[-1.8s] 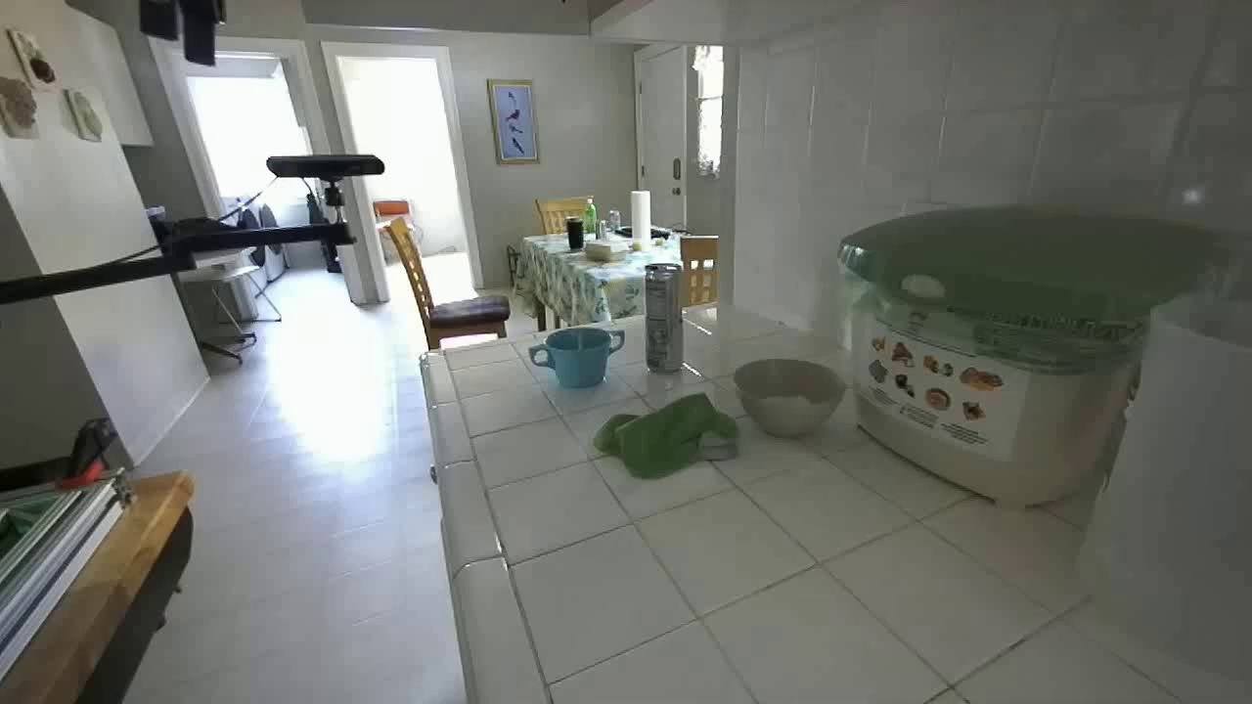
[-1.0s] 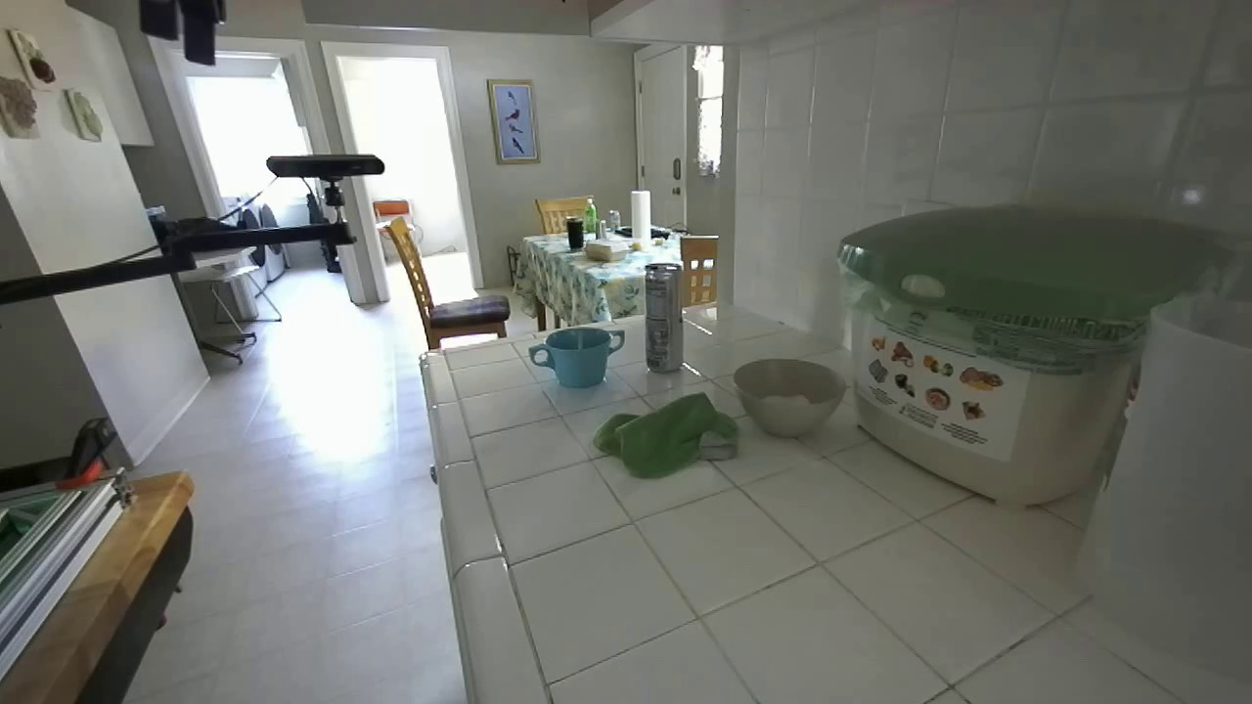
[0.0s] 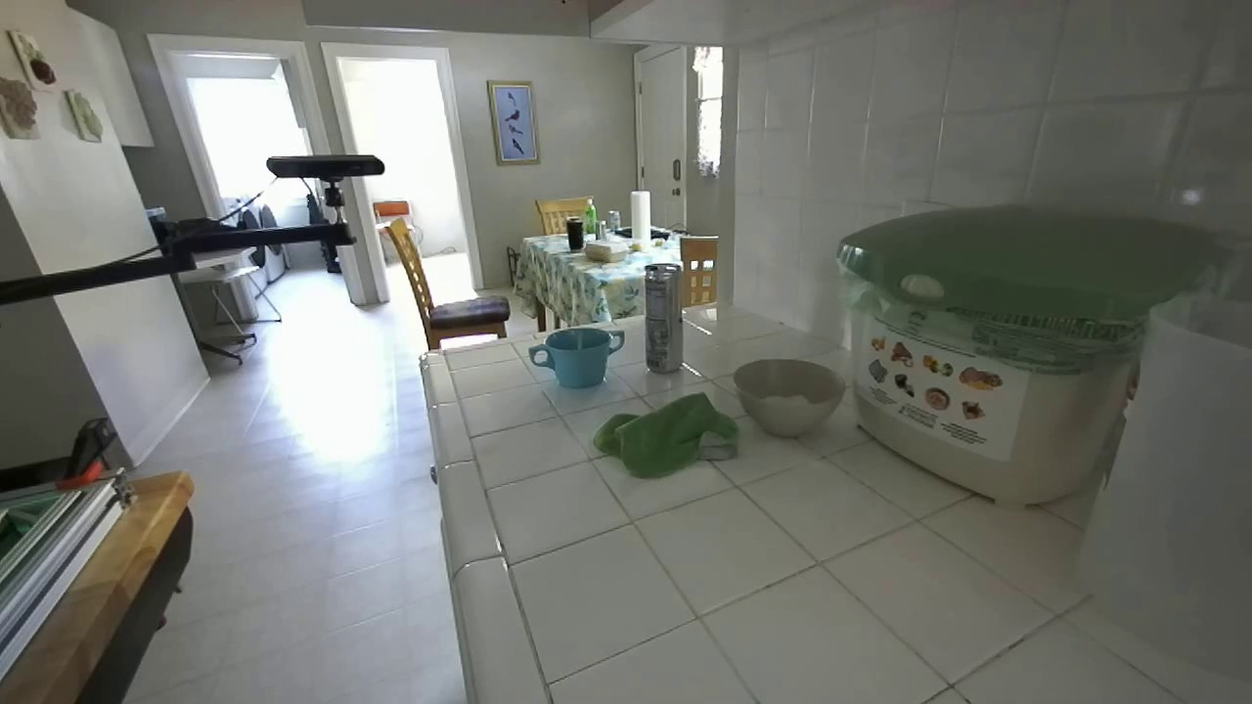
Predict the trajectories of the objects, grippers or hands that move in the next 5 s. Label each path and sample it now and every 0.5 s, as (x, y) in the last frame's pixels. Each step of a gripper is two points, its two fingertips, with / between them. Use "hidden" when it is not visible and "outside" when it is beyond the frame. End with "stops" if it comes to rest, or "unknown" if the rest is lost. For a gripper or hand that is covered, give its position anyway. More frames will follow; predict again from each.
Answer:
gripper: outside outside outside/(434, 13) (507, 97)/(481, 84) (506, 95)/(480, 79) (521, 127)/(495, 108) (586, 186)/(555, 153) (604, 233)/(567, 186) (566, 246)/(530, 197) (573, 246)/(537, 198) (580, 276)/(546, 229)

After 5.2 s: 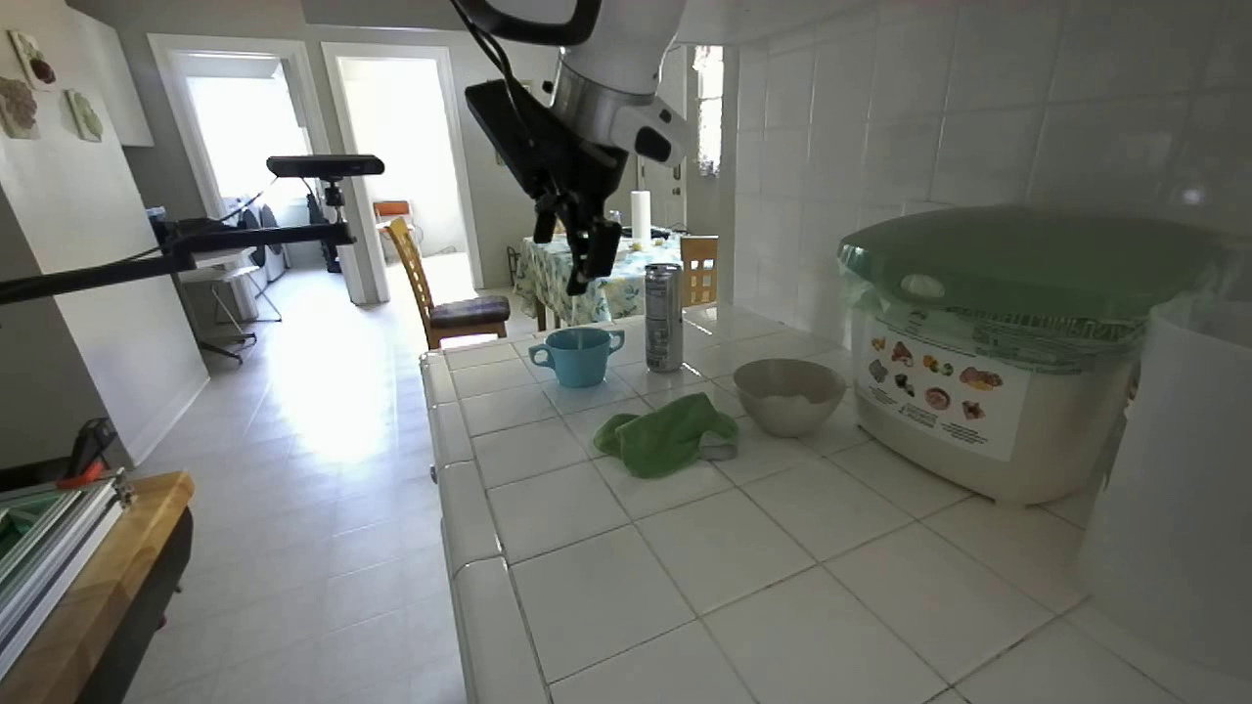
gripper: (575, 296)/(543, 249) (589, 345)/(561, 294) (609, 346)/(575, 293) (617, 343)/(579, 291) (616, 341)/(583, 293) (615, 347)/(586, 301) (594, 355)/(570, 307) (588, 345)/(564, 298) (577, 354)/(557, 310) (564, 358)/(549, 310) (569, 352)/(559, 317)

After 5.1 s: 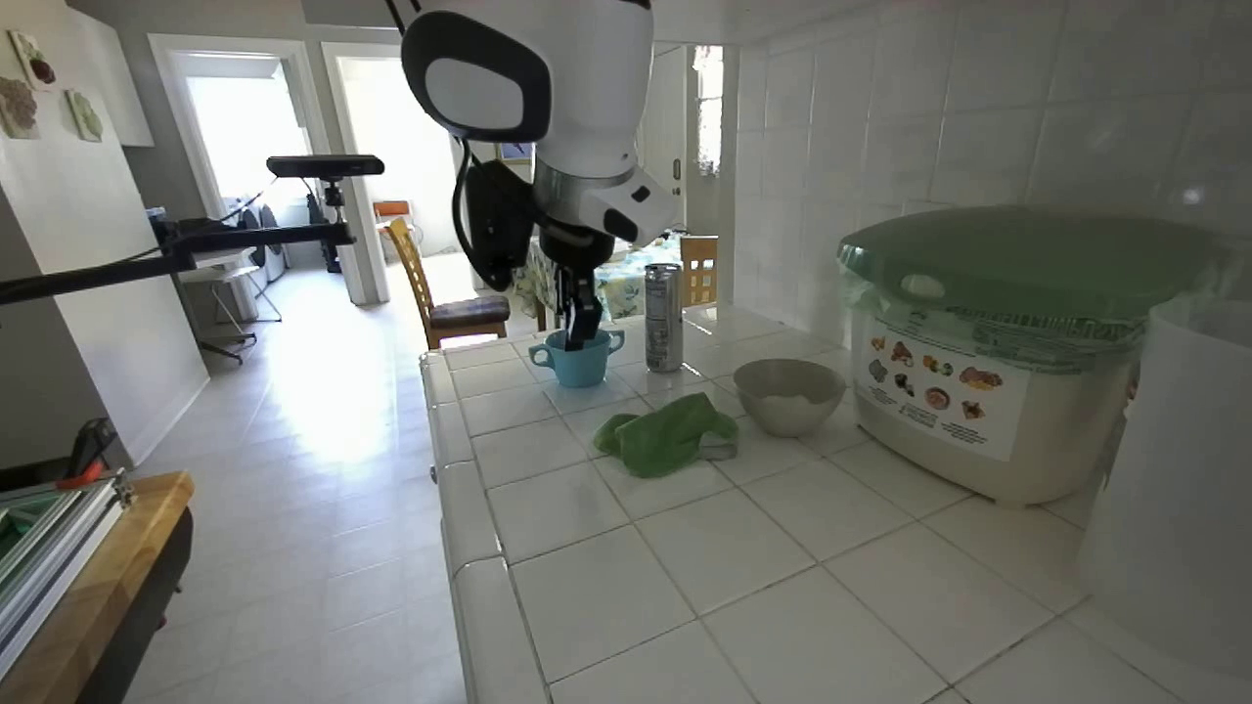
gripper: (573, 351)/(564, 318) (582, 349)/(572, 317) (592, 352)/(580, 320) (600, 358)/(589, 329) (605, 341)/(595, 319) (597, 340)/(587, 317) (594, 348)/(583, 323) (577, 355)/(569, 330) (569, 344)/(565, 331) (566, 339)/(565, 335) (566, 332)/(565, 331)

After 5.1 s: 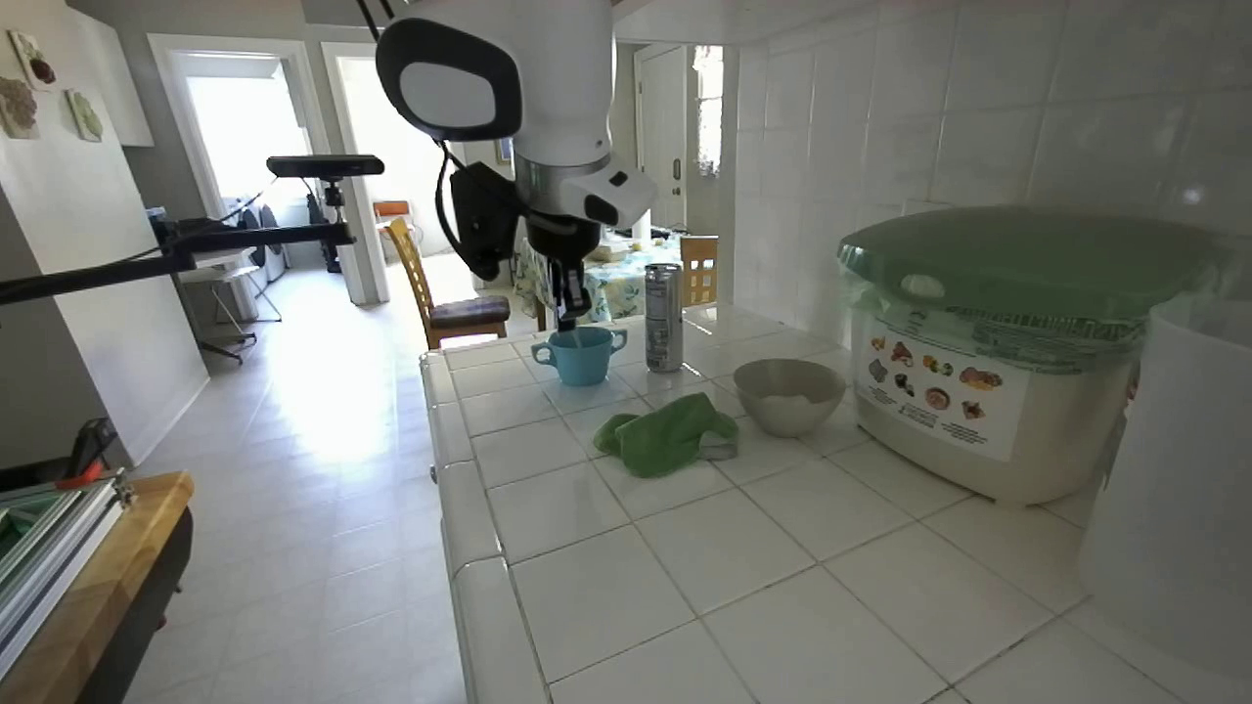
gripper: (566, 331)/(565, 330) (569, 311)/(569, 310) (569, 314)/(568, 312) (572, 333)/(559, 307) (573, 348)/(560, 318) (581, 351)/(571, 328) (586, 348)/(577, 328) (586, 346)/(581, 334) (577, 342)/(574, 336) stops

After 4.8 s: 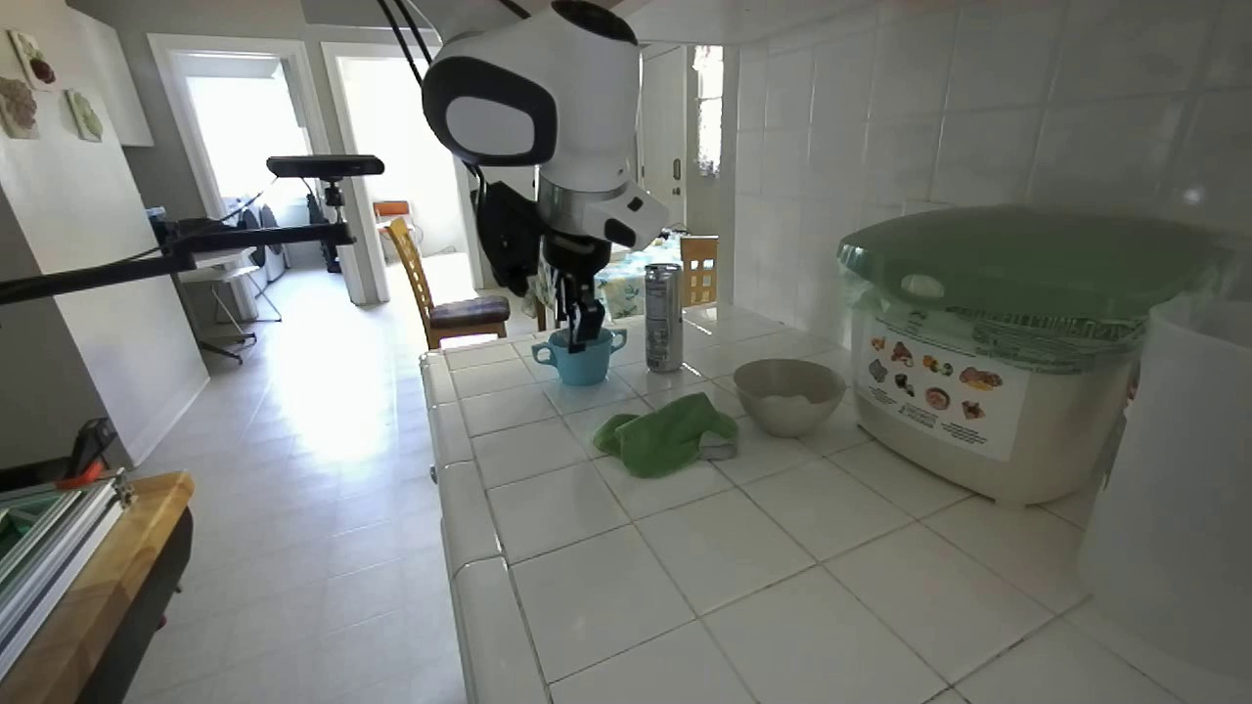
gripper: (576, 353)/(564, 323) (565, 352)/(555, 326) (560, 355)/(553, 332) (543, 355)/(538, 329) (545, 354)/(544, 329) (554, 349)/(553, 328) stops

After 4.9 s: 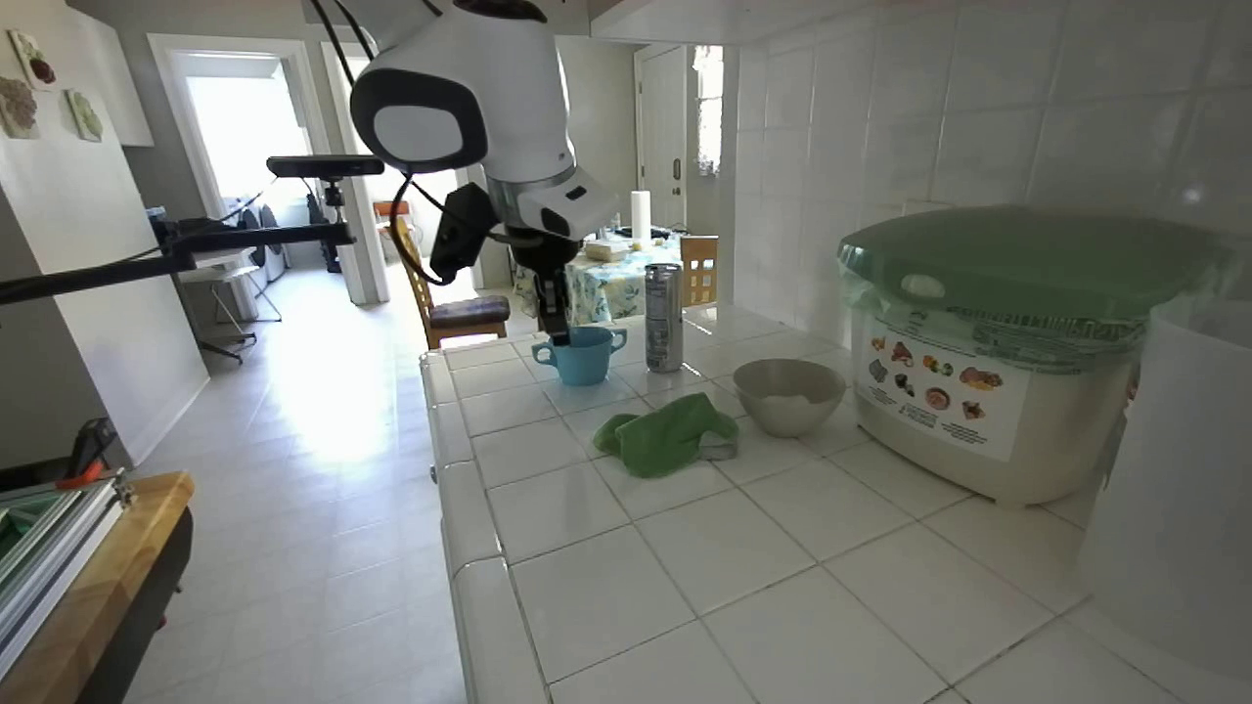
clear plastic spoon: (565, 338) (565, 338) (565, 338) (565, 338) (565, 338) (565, 339) (563, 341) (563, 342) (573, 339) (585, 312) (587, 287)
gripper: (563, 345)/(562, 333) (561, 352)/(559, 328) (550, 349)/(550, 329) (546, 354)/(546, 334) (542, 348)/(544, 326) (533, 349)/(538, 328) (536, 343)/(537, 336) (542, 336)/(542, 335) (553, 322)/(553, 321) (566, 285)/(566, 284) (563, 248)/(563, 247)

